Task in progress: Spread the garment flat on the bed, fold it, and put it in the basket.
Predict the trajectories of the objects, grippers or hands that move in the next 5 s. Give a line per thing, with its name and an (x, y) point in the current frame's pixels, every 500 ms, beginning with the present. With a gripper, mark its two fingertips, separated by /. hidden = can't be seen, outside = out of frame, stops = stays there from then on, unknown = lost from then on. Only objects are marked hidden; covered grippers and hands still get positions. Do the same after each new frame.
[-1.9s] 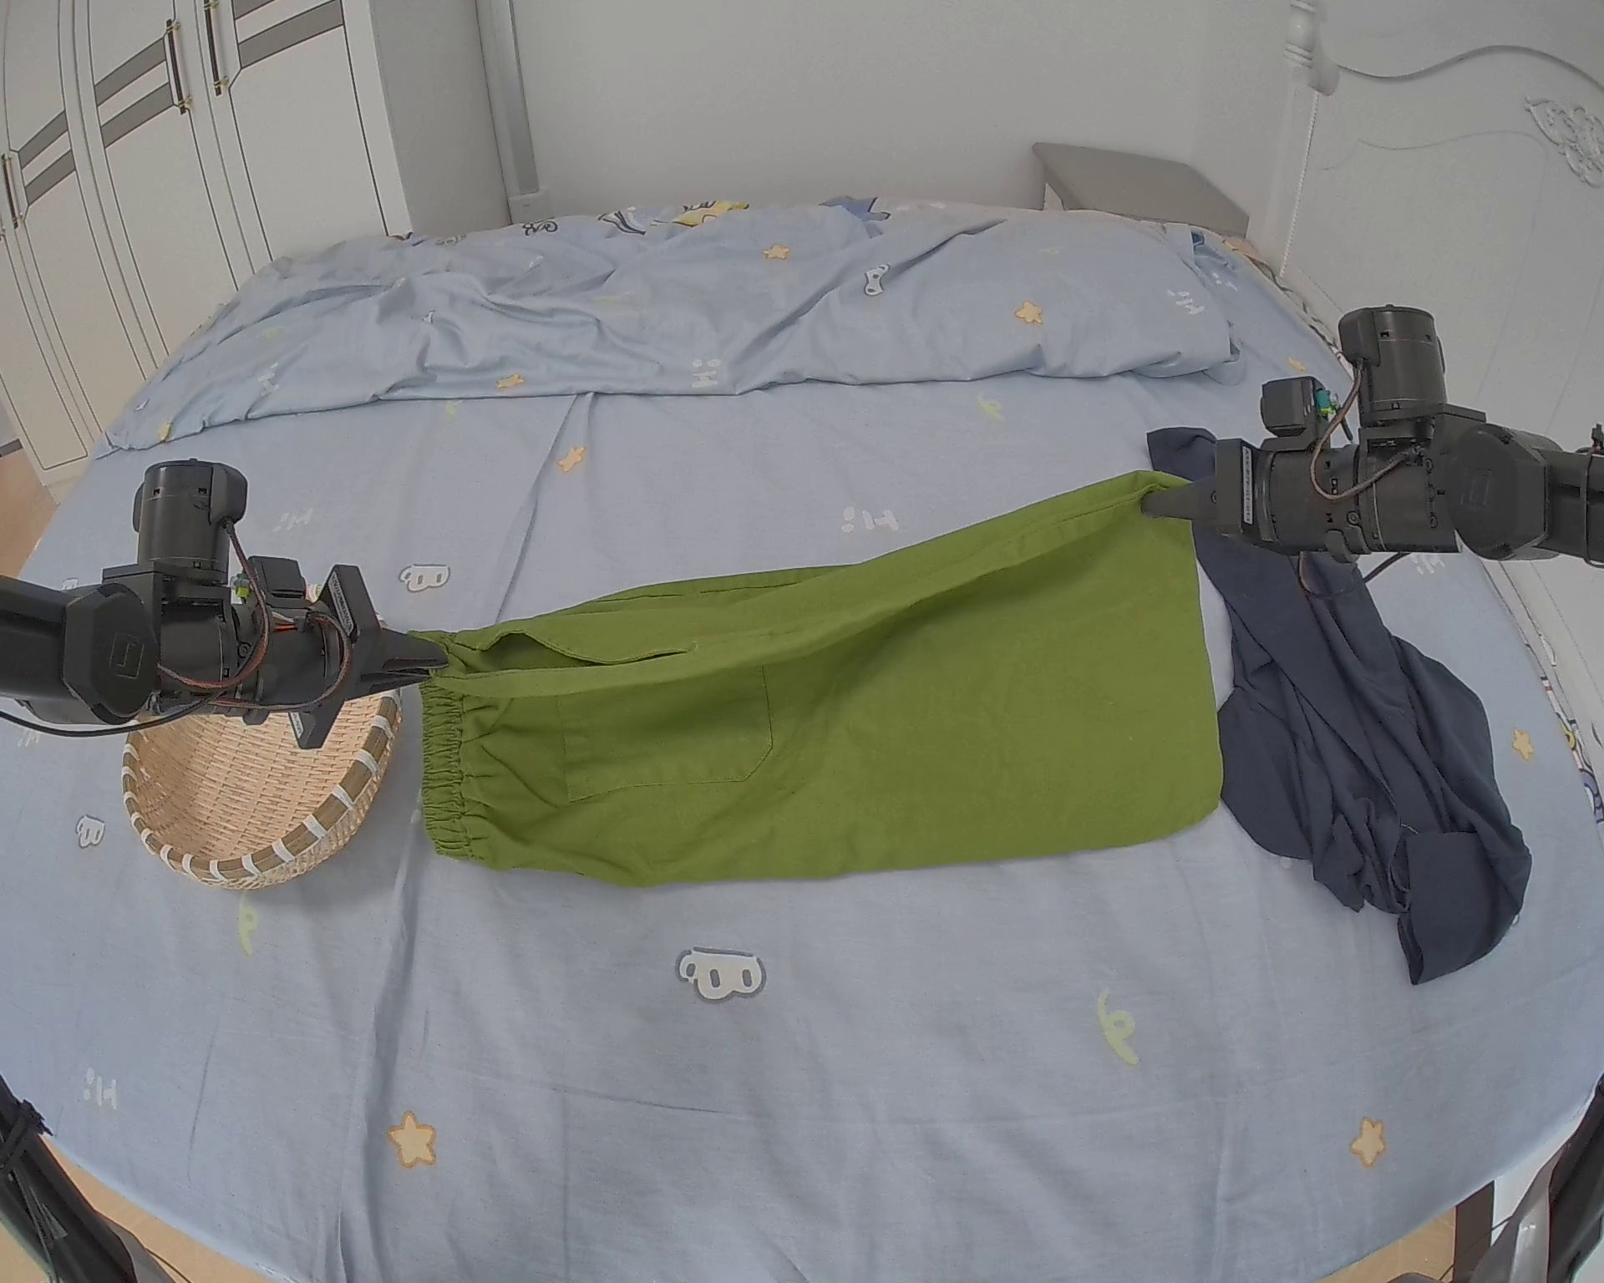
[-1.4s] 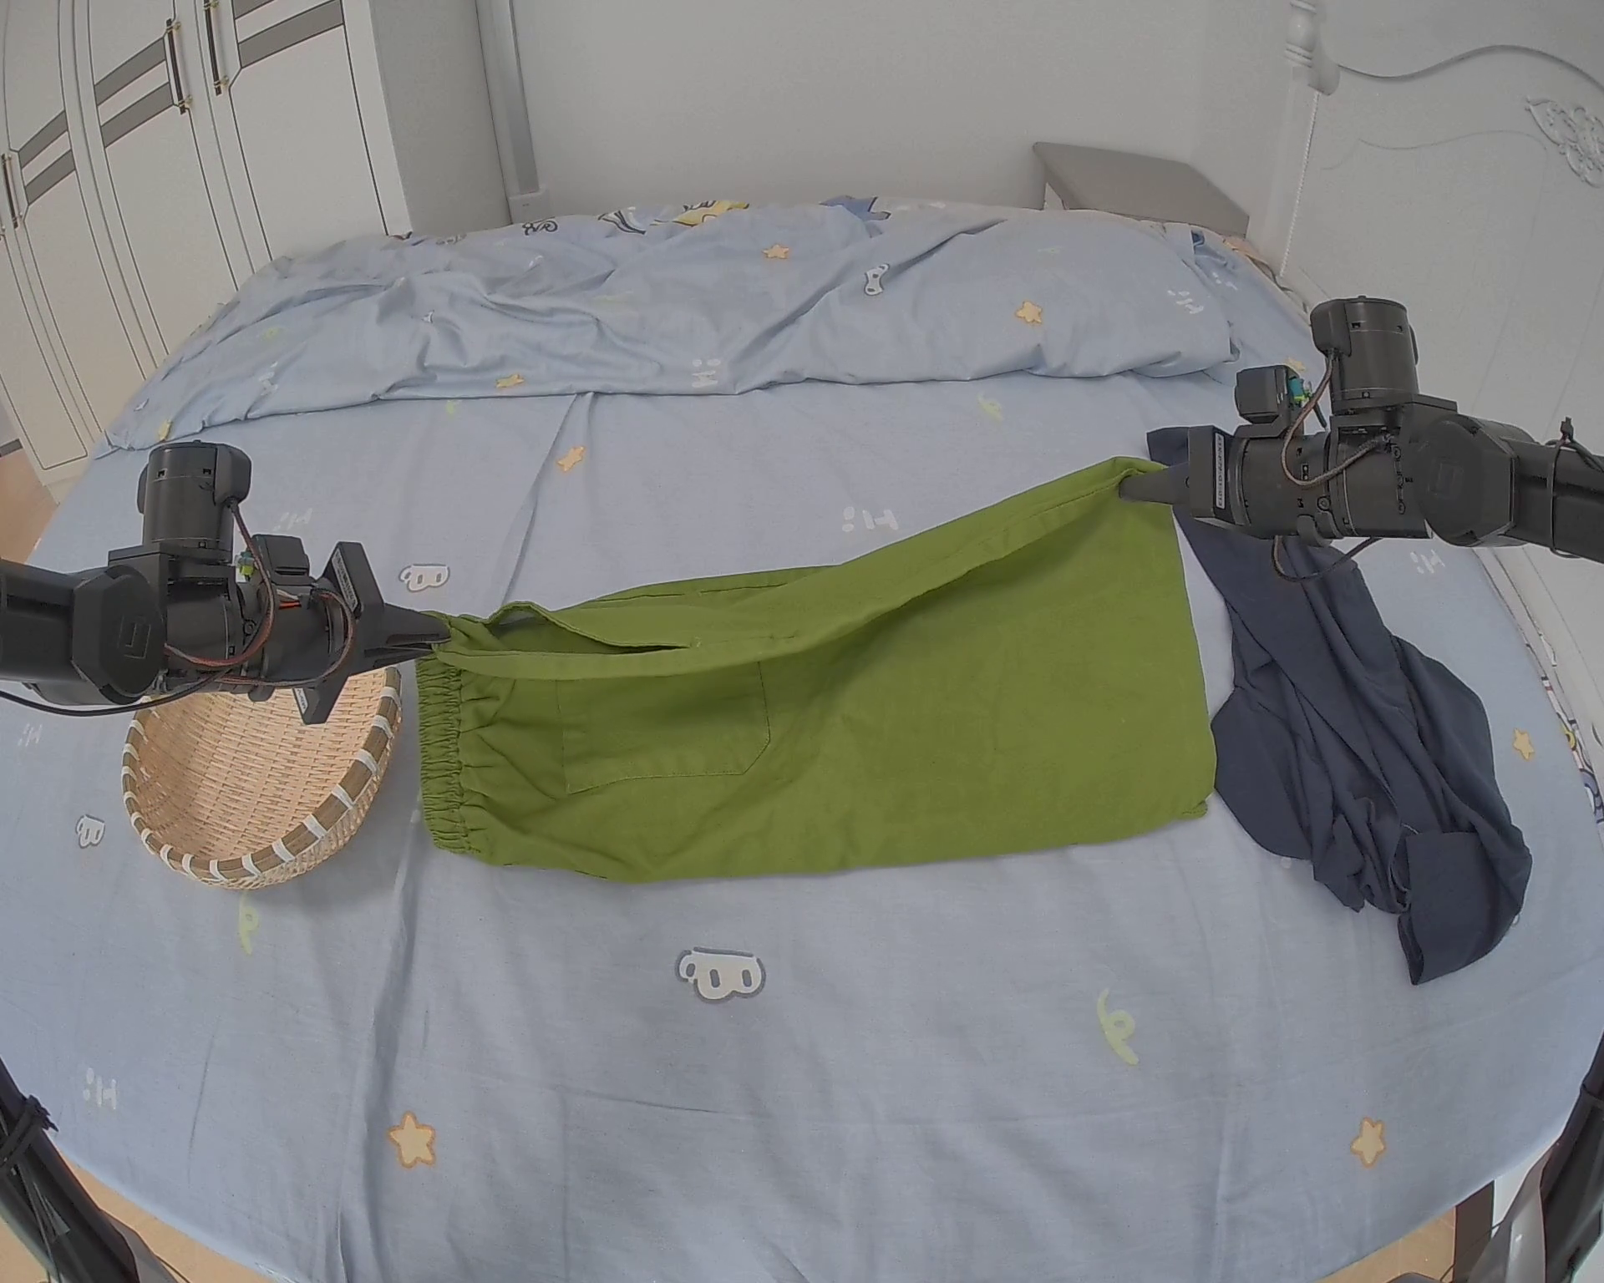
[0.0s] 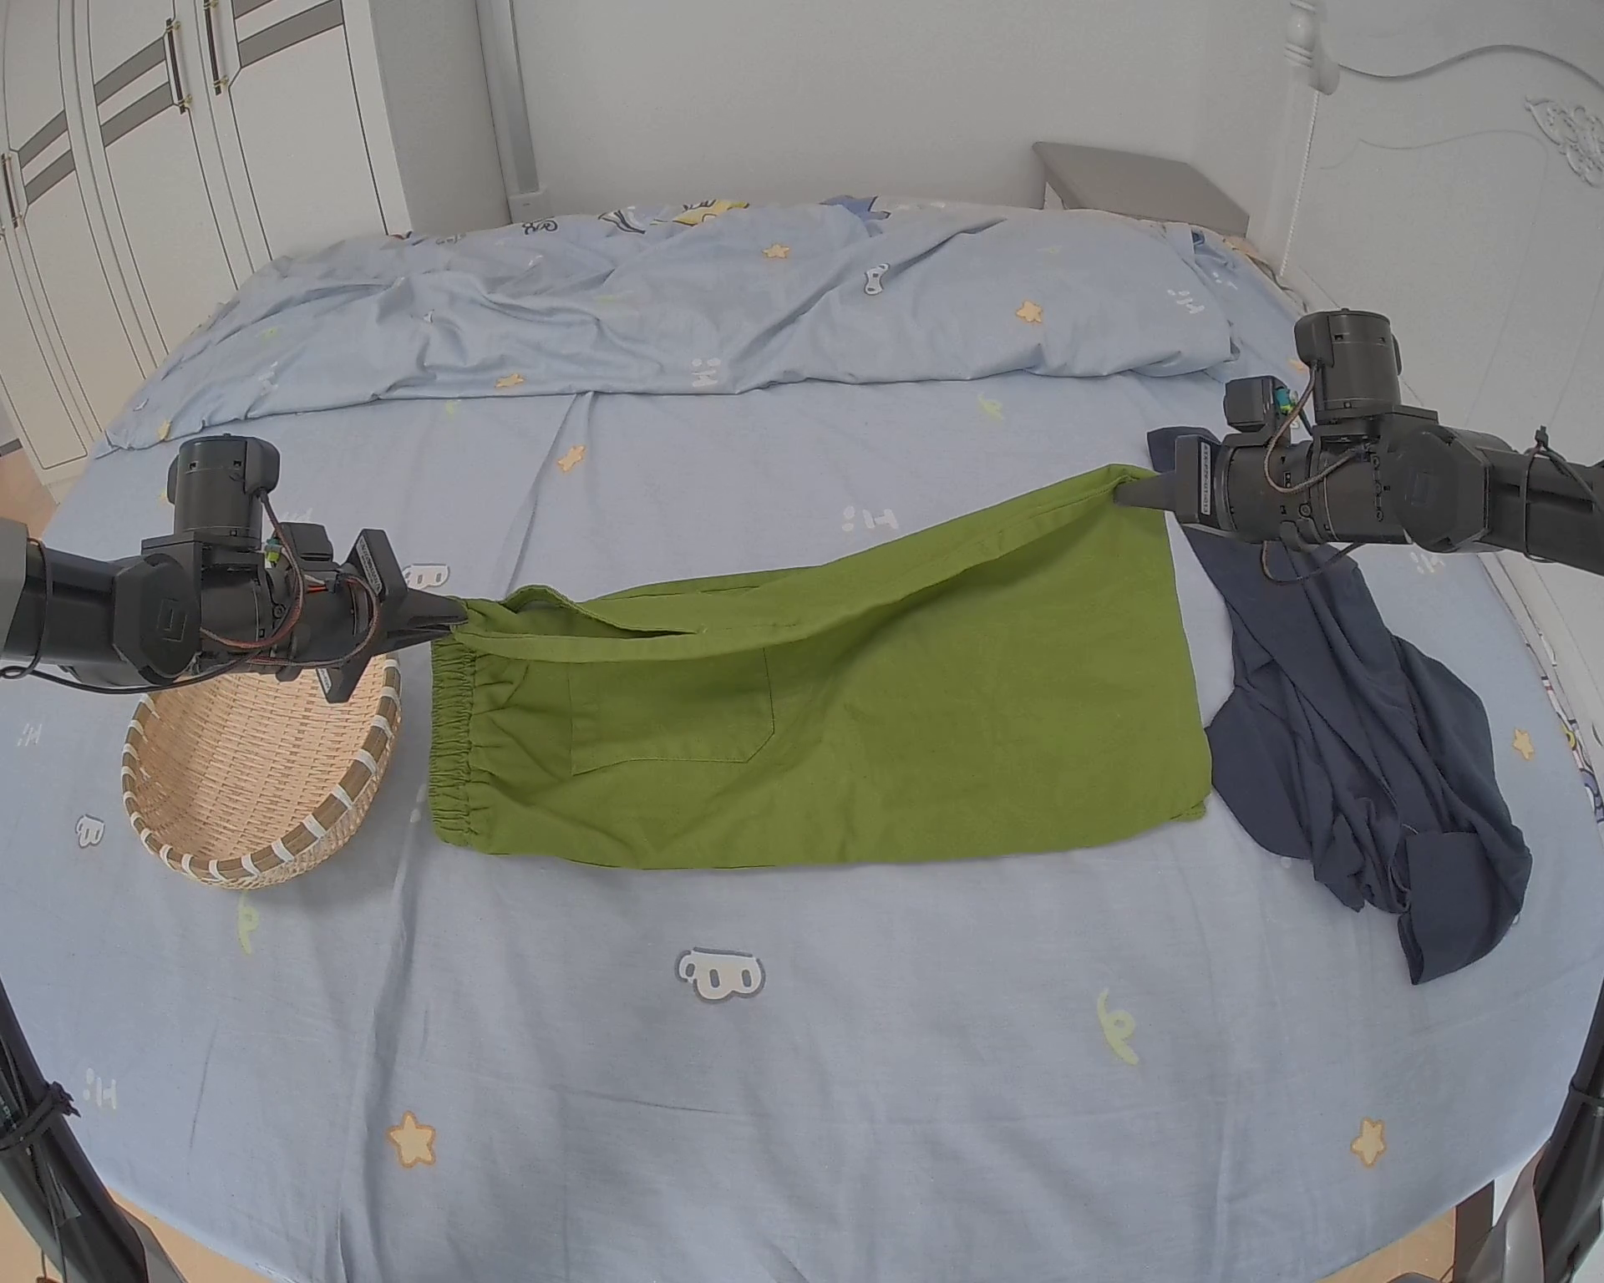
robot's left gripper: (447, 615)/(453, 607) (444, 626)/(459, 604) (443, 657)/(501, 568) (450, 715)/(516, 631) (438, 840)/(511, 773) (439, 854)/(511, 791) (448, 841)/(519, 787) (447, 831)/(513, 774) (458, 803)/(521, 748) (465, 778)/(524, 722) (470, 762)/(520, 715)
robot's right gripper: (1112, 500)/(1119, 501) (1097, 509)/(1116, 513) (1070, 520)/(1147, 537) (1101, 597)/(1178, 621) (1133, 598)/(1209, 632) stops

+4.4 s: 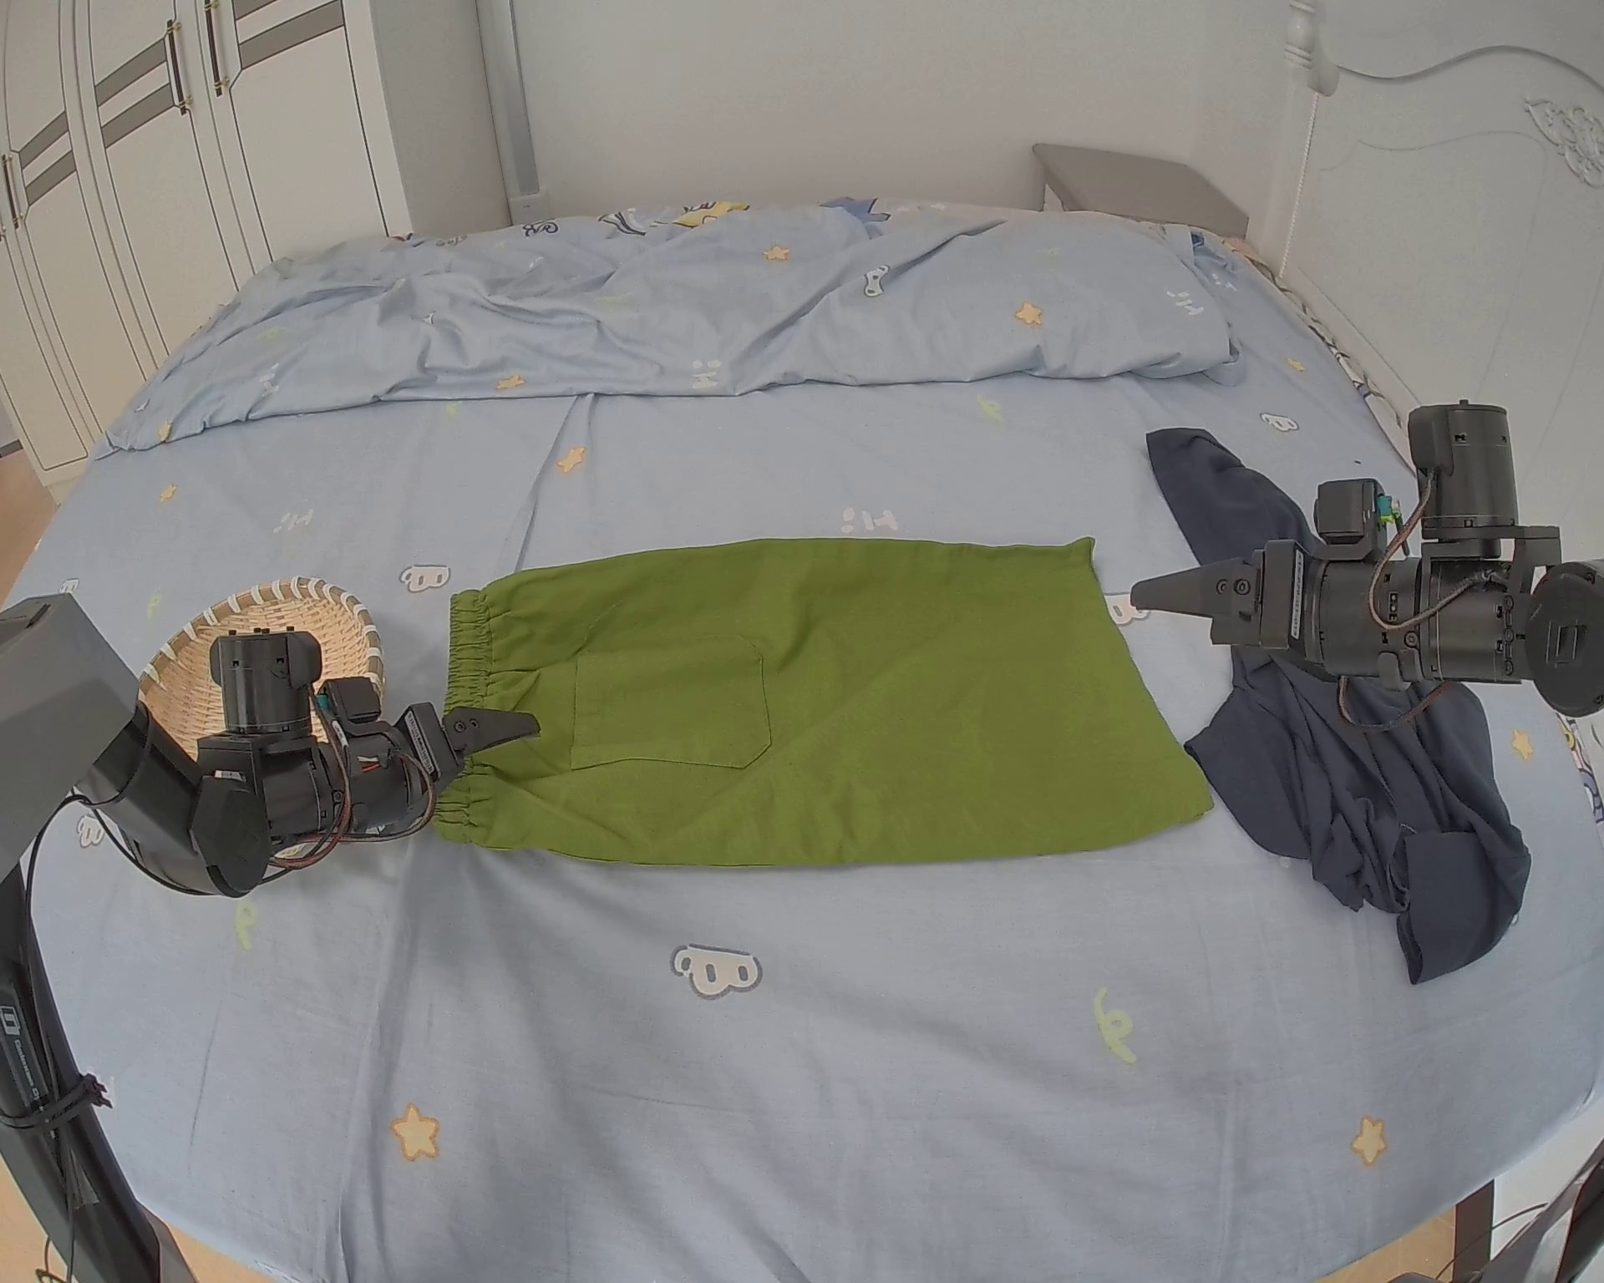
robot's left gripper: (463, 777)/(523, 721) (467, 768)/(526, 712) (490, 738)/(500, 729) (484, 731)/(493, 721) (478, 718)/(488, 709) (479, 716)/(488, 707) (479, 717)/(488, 708) (478, 716)/(488, 707) (478, 716)/(488, 706) (478, 716)/(488, 706) (480, 748)/(490, 738)
robot's right gripper: (1128, 600)/(1205, 632) (1130, 599)/(1206, 632) (1139, 585)/(1214, 619) (1131, 651)/(1206, 677) (1106, 672)/(1176, 692) (1093, 690)/(1161, 709) (1061, 724)/(1129, 741) (1048, 735)/(1110, 754) (1065, 728)/(1112, 745) (1101, 718)/(1106, 721) (1141, 678)/(1146, 681)

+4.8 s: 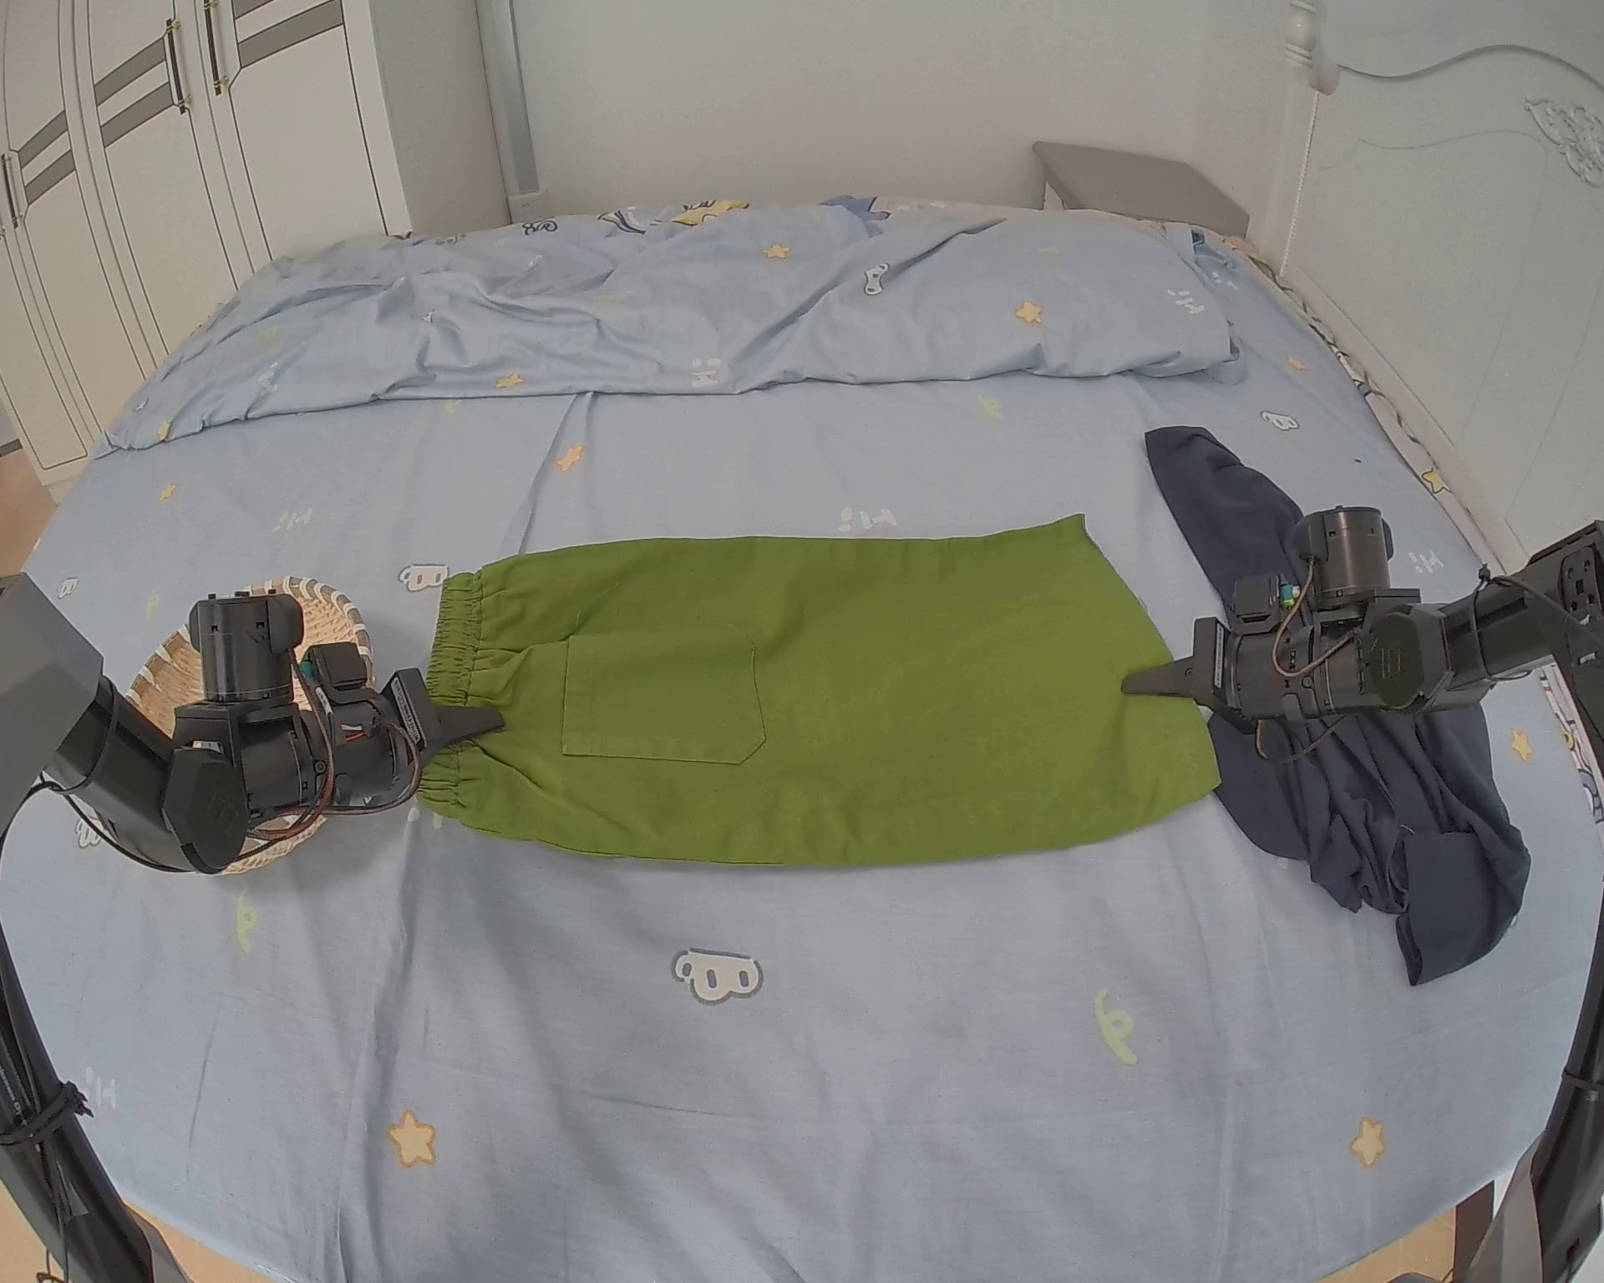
green shorts: (817, 697) (828, 773) (830, 894) (819, 1029) (799, 1066) (755, 1064) (710, 1051) (765, 1053) (821, 1055) (873, 1060) (904, 1068)
robot's left gripper: (479, 721)/(489, 712) (465, 768)/(476, 758) (433, 917)/(445, 909) (398, 1061)/(410, 1058) (396, 1087)/(408, 1085) (340, 1082)/(353, 1082) (272, 967)/(286, 971) (349, 929)/(367, 938) (538, 935)/(561, 954) (783, 990)/(816, 1006) (896, 1072)/(927, 1088)
robot's right gripper: (1122, 687)/(1127, 690) (1167, 697)/(1172, 701) (1197, 858)/(1202, 861) (1208, 1021)/(1213, 1021) (1178, 1056)/(1213, 1053) (1166, 992)/(1230, 990) (1172, 787)/(1240, 792) (1177, 761)/(1246, 769) stops

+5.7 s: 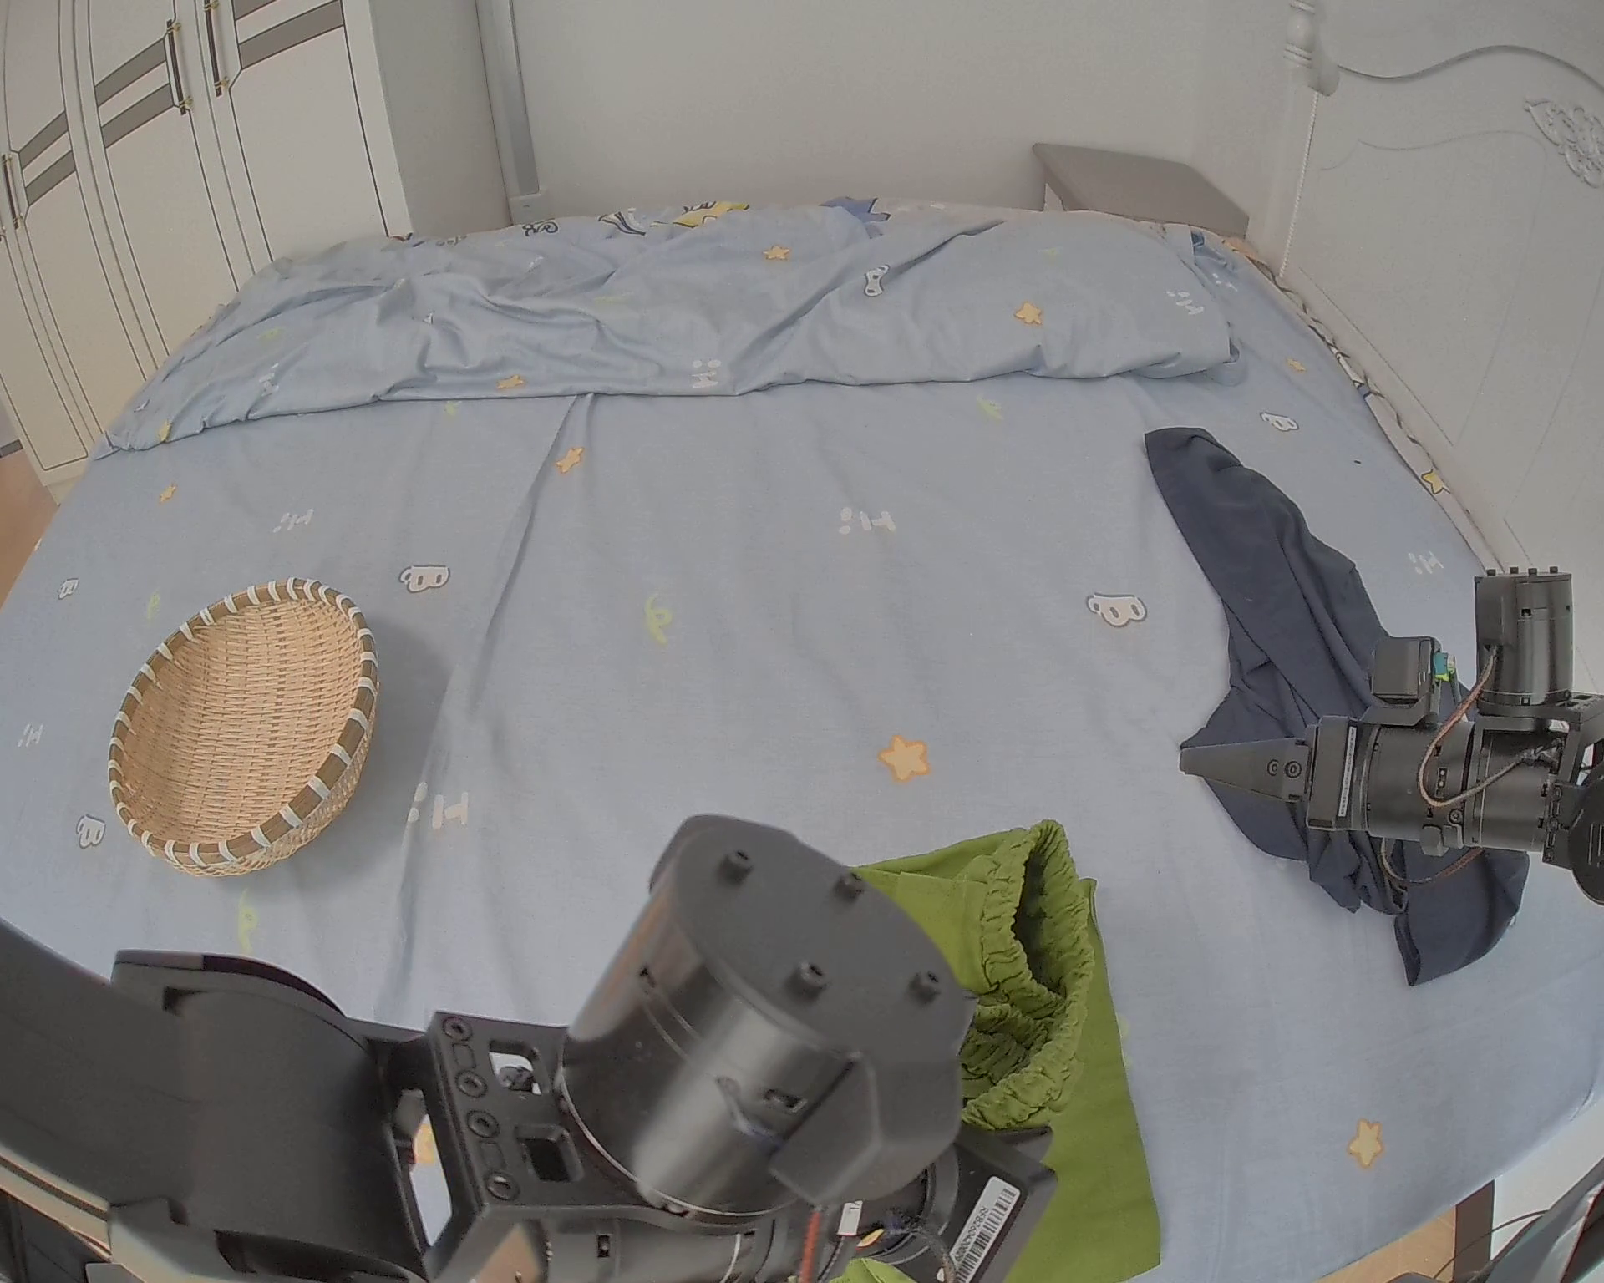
green shorts: (912, 1072) (915, 1079) (918, 1086) (920, 1090) (920, 1090) (920, 1090) (922, 1090) (907, 1083) (792, 1016) (761, 994) (772, 1003)
robot's left gripper: (1012, 1110)/(1042, 1126) (1017, 1039)/(1195, 1110) (966, 955)/(1148, 972) (636, 1038)/(737, 1022) (656, 1063)/(735, 1054) (757, 1102)/(840, 1110) (803, 1100)/(835, 1102) (801, 1087)/(808, 1086) (695, 979)/(699, 975) (672, 932)/(676, 928) (696, 960)/(700, 956)
robot's right gripper: (1177, 763)/(1251, 768) (1176, 764)/(1251, 769) (1179, 762)/(1253, 766) (1195, 745)/(1267, 748) (1217, 726)/(1283, 726) (1212, 739)/(1278, 735) (1203, 751)/(1270, 745) stops

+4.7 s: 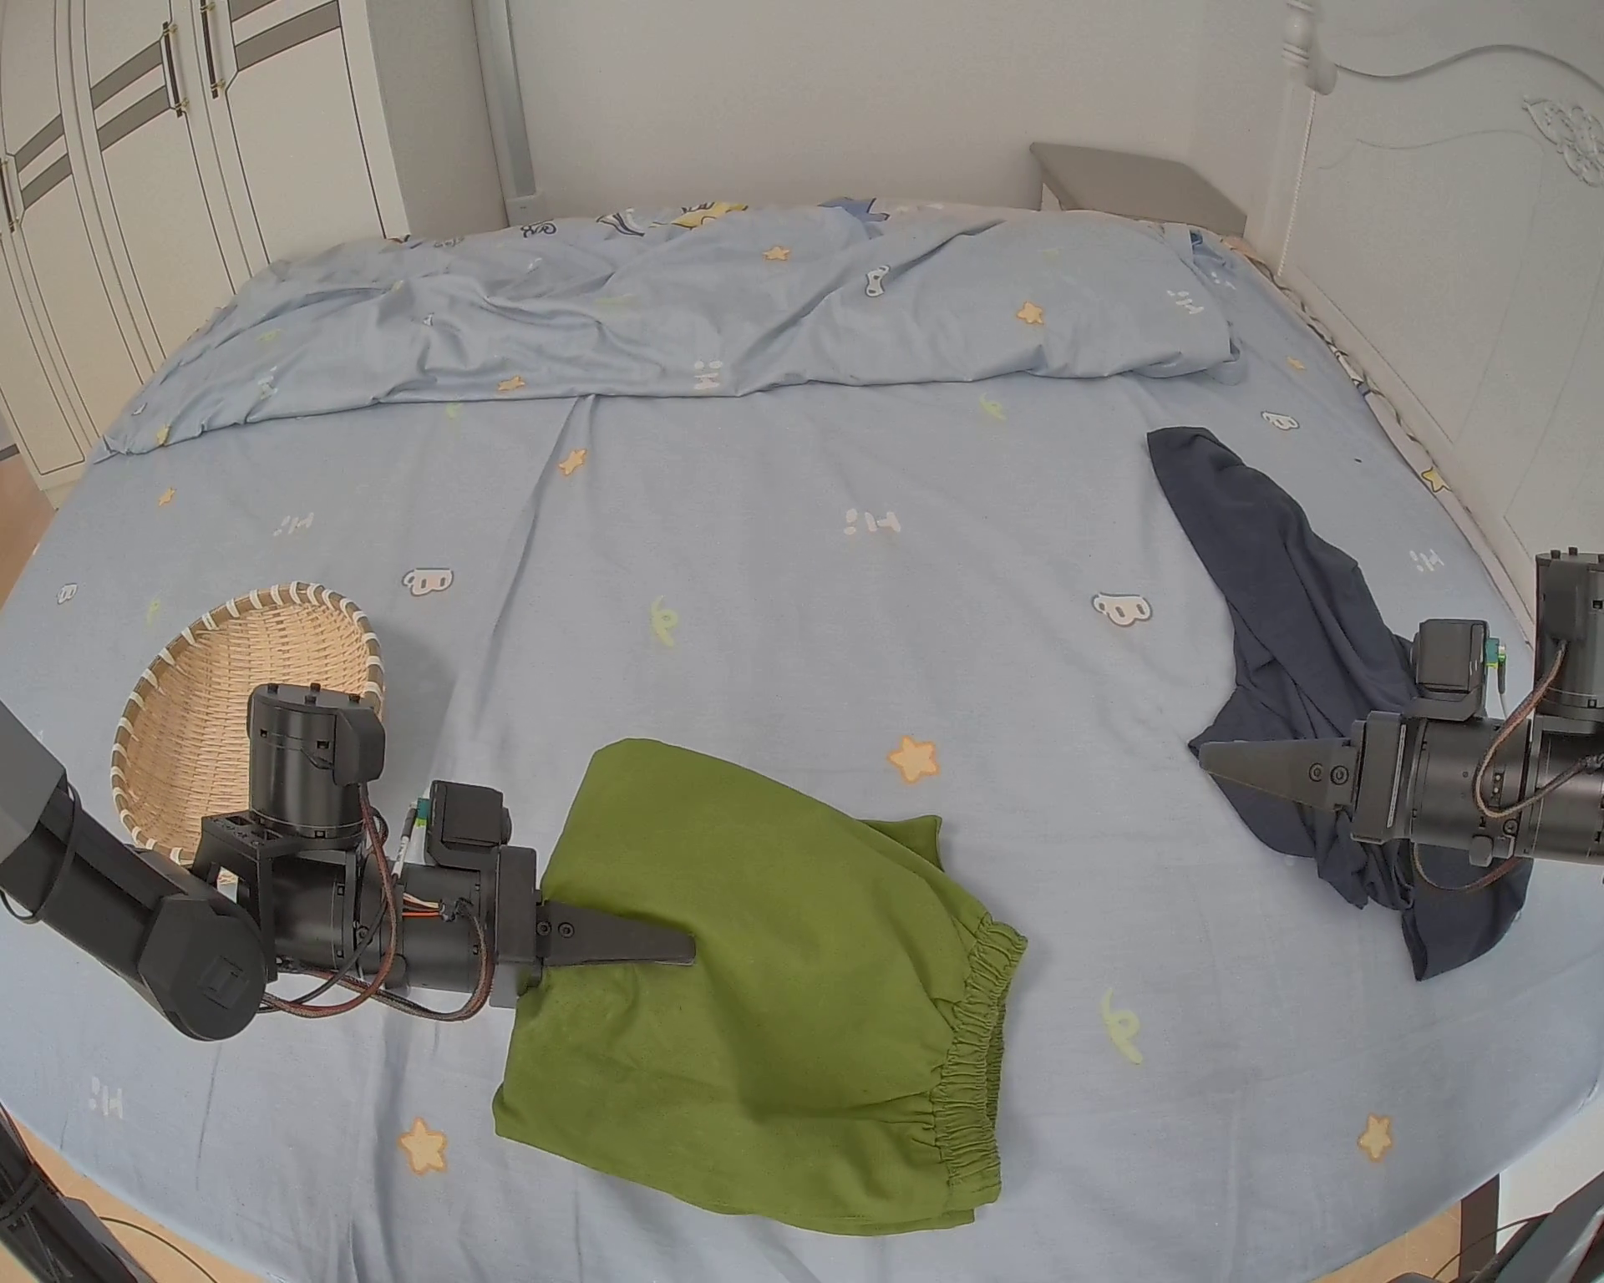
green shorts: (757, 990) (782, 1012) (752, 1005) (722, 997) (623, 794) (588, 680) (513, 633) (461, 692) (452, 721) (455, 730) (457, 734)
robot's left gripper: (676, 937)/(680, 933) (699, 968)/(703, 964) (715, 983)/(719, 981) (712, 924)/(718, 925) (644, 703)/(654, 707) (563, 522)/(572, 524) (384, 448)/(390, 447) (350, 593)/(356, 591) (359, 683)/(365, 679) (380, 731)/(386, 726) (395, 766)/(403, 761)

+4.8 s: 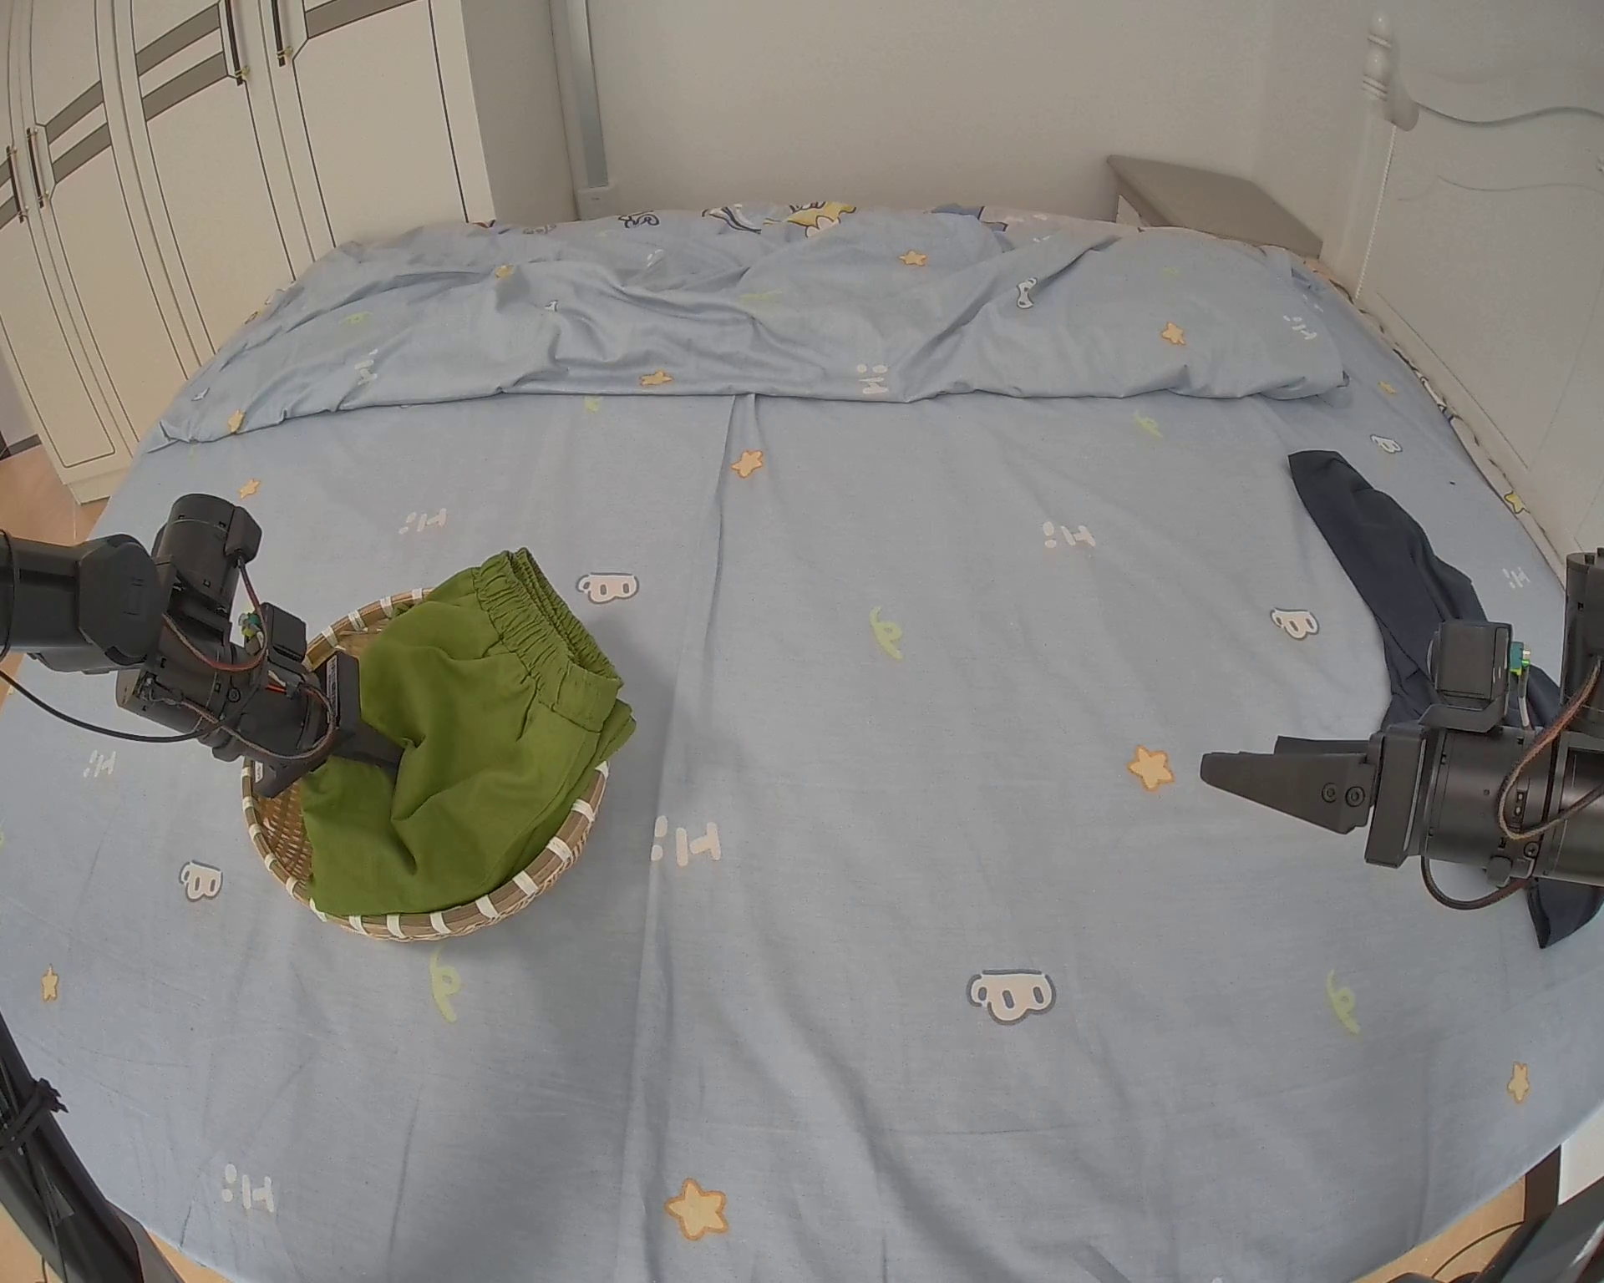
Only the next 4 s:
robot's left gripper: (393, 759)/(400, 755) (351, 808)/(430, 757) (246, 749)/(341, 684) (89, 782)/(160, 743) (68, 1101)/(139, 1191) (66, 1076)/(167, 1144) (73, 1076)/(187, 1140) stops
robot's right gripper: (1198, 769)/(1269, 751) (1197, 771)/(1268, 751) (1209, 764)/(1278, 745) (1390, 849)/(1433, 787) (1495, 1150)/(1540, 1034) (1512, 1150)/(1574, 1063) (1556, 1089)/outside (1577, 1024)/outside (1502, 1081)/(1589, 1020)

